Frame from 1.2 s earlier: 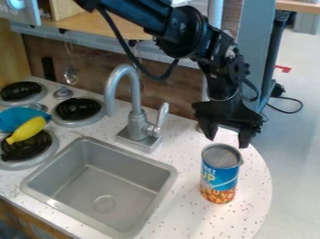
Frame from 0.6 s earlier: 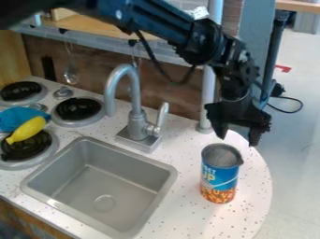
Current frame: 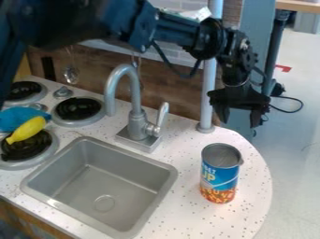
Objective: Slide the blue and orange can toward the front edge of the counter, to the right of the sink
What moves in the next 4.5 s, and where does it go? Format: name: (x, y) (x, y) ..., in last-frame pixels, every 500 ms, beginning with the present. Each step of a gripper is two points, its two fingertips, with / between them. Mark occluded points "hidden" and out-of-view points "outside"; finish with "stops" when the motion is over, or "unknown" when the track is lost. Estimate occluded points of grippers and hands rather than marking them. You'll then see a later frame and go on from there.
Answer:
blue and orange soup can: (220, 173) (219, 174) (218, 185) (208, 196) (195, 208) (193, 210) (191, 212) stops
black robot gripper: (225, 123)/(254, 127) (217, 139)/(246, 146) (214, 163)/(243, 174) (203, 168)/(233, 179) (191, 178)/(222, 189) (201, 159)/(233, 169) (212, 140)/(245, 149) (197, 141)/(232, 150) (167, 155)/(204, 167) (142, 167)/(181, 180)

